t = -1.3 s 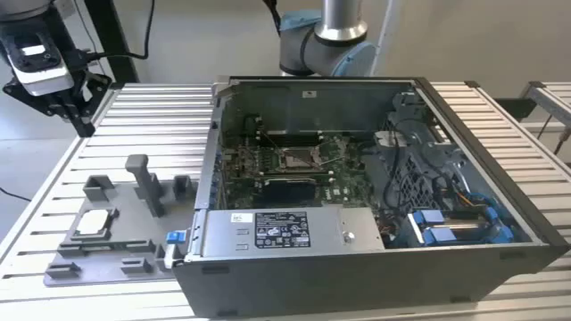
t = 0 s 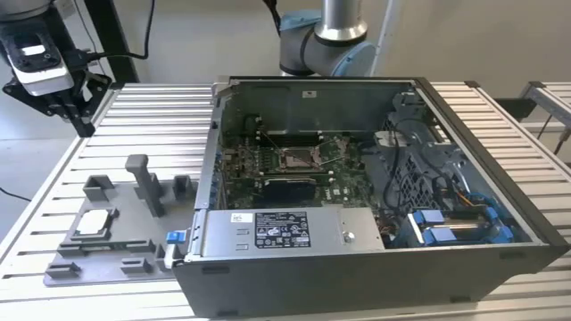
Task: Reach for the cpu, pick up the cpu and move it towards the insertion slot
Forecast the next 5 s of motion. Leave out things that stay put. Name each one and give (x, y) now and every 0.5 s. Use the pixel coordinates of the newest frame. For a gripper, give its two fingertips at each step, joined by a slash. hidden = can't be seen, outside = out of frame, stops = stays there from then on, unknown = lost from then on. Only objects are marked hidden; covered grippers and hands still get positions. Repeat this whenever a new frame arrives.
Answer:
gripper: (85, 129)/(85, 129) (79, 131)/(79, 131) (70, 137)/(70, 137) (61, 140)/(61, 140) (58, 140)/(58, 140) (57, 140)/(57, 140) (85, 134)/(19, 134) (85, 134)/(19, 134) (84, 134)/(18, 134) (85, 135)/(19, 135) (86, 139)/(22, 138)

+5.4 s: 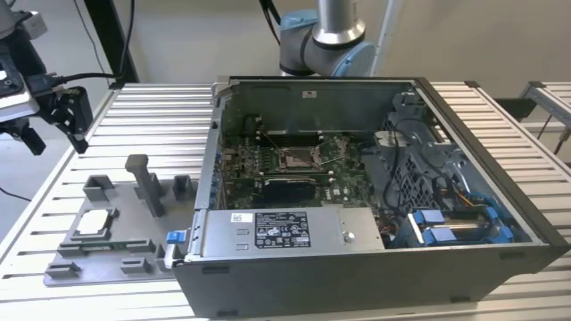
gripper: (87, 141)/(23, 141) (89, 145)/(26, 145) (91, 149)/(29, 149) (93, 152)/(32, 153) (94, 155)/(34, 156) (96, 159)/(36, 159) (98, 163)/(39, 163) (100, 168)/(41, 169) (100, 175)/(42, 176) (100, 182)/(42, 184) (101, 187)/(43, 188)

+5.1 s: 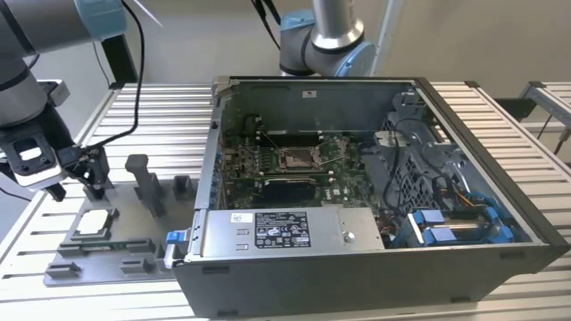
gripper: (101, 187)/(44, 189) (103, 191)/(46, 192) (104, 194)/(48, 196) (106, 198)/(50, 201) (107, 203)/(51, 205) (107, 206)/(52, 208) (108, 208)/(54, 211) (109, 210)/(55, 213) stops

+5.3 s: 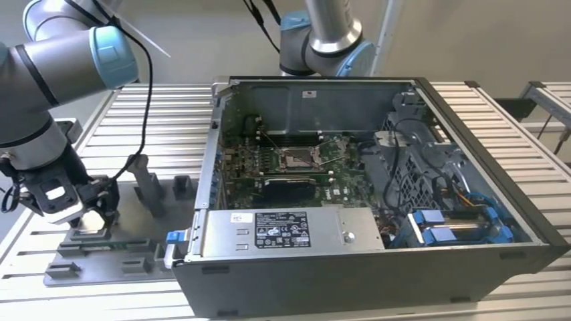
square silver CPU: (93, 222) (93, 222) (92, 221) (90, 219) (87, 215) (84, 210) (81, 207) (79, 203) (76, 200) (72, 196) (70, 192)
gripper: (110, 213)/(57, 216) (87, 218)/(87, 218) (87, 218)/(87, 218) (86, 216)/(86, 216) (83, 212)/(83, 212) (80, 208)/(80, 208) (78, 204)/(78, 204) (76, 202)/(76, 202) (74, 198)/(74, 198) (71, 194)/(71, 194) (69, 190)/(69, 190)

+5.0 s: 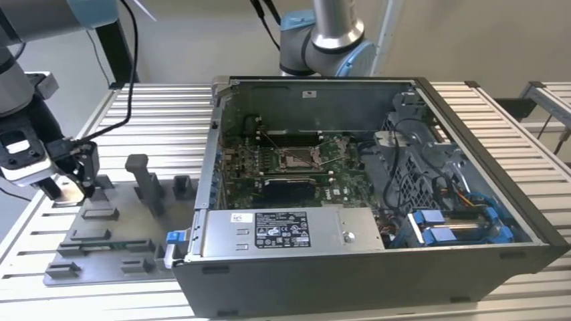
square silver CPU: (70, 192) (67, 189) (65, 186) (63, 183) (59, 179) (54, 174) (48, 169) (43, 162) (36, 153) (28, 144) (23, 136)
gripper: (69, 190)/(69, 190) (67, 188)/(67, 188) (65, 185)/(65, 185) (62, 181)/(62, 181) (59, 176)/(59, 176) (55, 170)/(55, 170) (51, 164)/(51, 164) (47, 157)/(47, 157) (41, 149)/(41, 149) (34, 139)/(34, 139) (28, 130)/(28, 130)

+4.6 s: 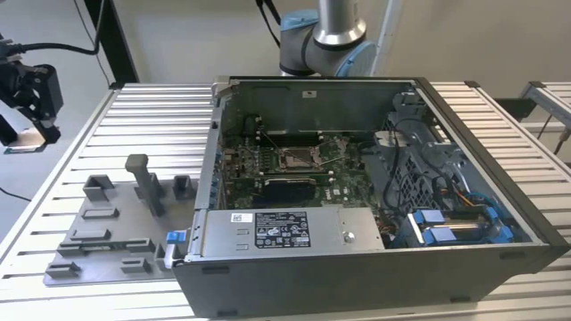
square silver CPU: (27, 142) (22, 135) (17, 128) (18, 128) (27, 128) (40, 128) (59, 126) (78, 125) (99, 124) (114, 124) (123, 124)
gripper: (33, 137)/(33, 137) (27, 128)/(27, 128) (25, 124)/(25, 124) (25, 124)/(25, 124) (34, 124)/(34, 124) (53, 124)/(53, 124) (73, 124)/(73, 124) (92, 125)/(92, 125) (110, 125)/(110, 125) (126, 125)/(126, 125) (132, 125)/(132, 125)

